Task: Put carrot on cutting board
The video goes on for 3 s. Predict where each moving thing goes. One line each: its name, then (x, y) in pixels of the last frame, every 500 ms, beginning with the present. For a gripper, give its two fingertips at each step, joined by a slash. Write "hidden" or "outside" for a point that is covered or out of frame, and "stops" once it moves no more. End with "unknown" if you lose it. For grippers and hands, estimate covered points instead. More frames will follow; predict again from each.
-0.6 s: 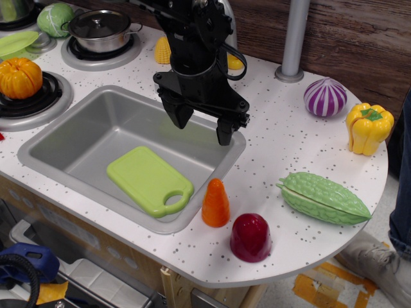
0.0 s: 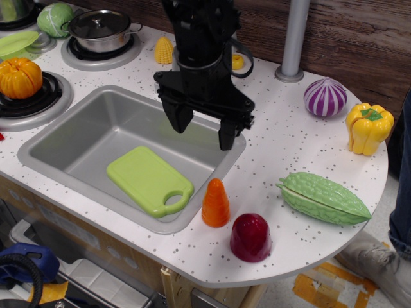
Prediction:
orange toy carrot: (216, 205) (216, 205) (216, 205) (216, 205) (216, 205) (206, 186) (185, 146)
black robot gripper: (180, 133)/(225, 150) (181, 155)/(230, 171) (182, 176)/(234, 193) (187, 190)/(237, 205) (191, 201)/(238, 216) (187, 184)/(220, 197) (171, 144)/(195, 156)

